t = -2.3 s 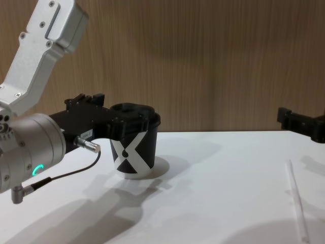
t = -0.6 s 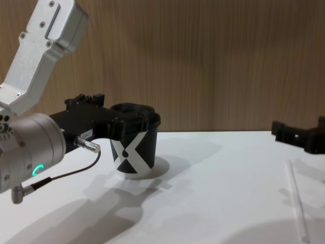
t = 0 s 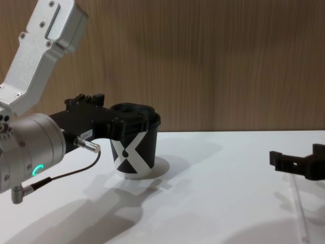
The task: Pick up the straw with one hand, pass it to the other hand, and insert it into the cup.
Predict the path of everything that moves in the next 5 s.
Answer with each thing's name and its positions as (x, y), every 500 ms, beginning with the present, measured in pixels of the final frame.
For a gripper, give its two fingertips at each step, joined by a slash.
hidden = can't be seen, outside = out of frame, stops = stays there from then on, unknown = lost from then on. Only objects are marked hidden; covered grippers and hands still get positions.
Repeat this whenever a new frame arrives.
white straw: (297, 200) (297, 200) (297, 200) (297, 200) (297, 201) (297, 201) (299, 203) (297, 202) (291, 195) (284, 185) (273, 144)
right gripper: (274, 158)/(317, 151) (284, 175)/(324, 167) (281, 190)/(323, 180) (279, 200)/(321, 189) (282, 206)/(321, 194) (286, 208)/(316, 198) (291, 210)/(309, 203) (295, 212)/(309, 207) (301, 208)/(311, 203) (308, 201)/(314, 198) (303, 163)/(308, 161)

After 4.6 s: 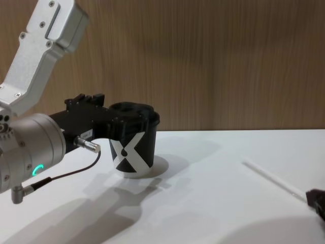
white straw: (282, 182) (269, 130) (255, 72) (240, 19) (229, 0) (221, 0) (213, 0) (204, 0) (200, 0) stops
left gripper: (145, 121)/(100, 100) (145, 121)/(100, 100) (145, 121)/(100, 100) (145, 121)/(100, 100) (147, 111)/(102, 95) (147, 84)/(106, 75) (145, 49)/(111, 47) (143, 14)/(117, 19) (154, 0)/(128, 0) (169, 0)/(141, 0) (178, 0)/(154, 0)
right gripper: (310, 199)/(315, 196) (300, 150)/(305, 148) (289, 97)/(294, 94) (273, 39)/(278, 35) (256, 6)/(261, 4) (242, 0)/(246, 0) (228, 1)/(232, 0) (214, 1)/(219, 0) (207, 3)/(212, 0) stops

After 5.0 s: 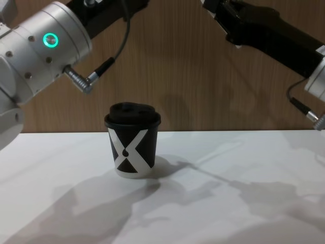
white straw: (199, 0) (199, 0) (199, 0) (199, 0) (187, 9) (175, 17) (162, 25) (139, 30) (133, 35) (131, 41) (133, 46)
left gripper: (178, 0)/(154, 0) (178, 0)/(161, 0) (178, 0)/(168, 0) (178, 0)/(175, 0) (170, 0)/(167, 0) (161, 0)/(158, 0) (151, 0)/(148, 1) (138, 0)/(134, 3) (134, 5)/(130, 7) (133, 13)/(129, 15) (135, 20)/(131, 21)
right gripper: (207, 4)/(211, 0) (207, 4)/(211, 0) (207, 4)/(211, 0) (207, 4)/(211, 0) (200, 4)/(216, 0) (194, 4)/(220, 0) (188, 5)/(223, 0) stops

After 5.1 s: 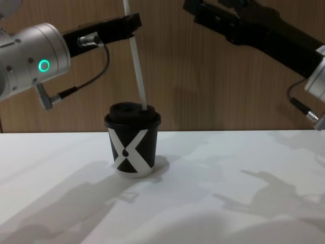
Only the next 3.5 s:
white straw: (134, 47) (136, 49) (137, 54) (139, 64) (143, 91) (147, 97) stops
left gripper: (136, 21)/(132, 22) (138, 23)/(134, 25) (139, 29)/(136, 30) (143, 44)/(137, 45) (155, 56)/(134, 58) (153, 60)/(118, 65) (142, 60)/(101, 67) (137, 57)/(96, 64)
right gripper: (188, 5)/(223, 0) (188, 5)/(223, 0) (188, 5)/(223, 0) (188, 5)/(223, 0) (188, 5)/(223, 0) (187, 6)/(223, 1) (187, 12)/(226, 8) (188, 17)/(227, 11)

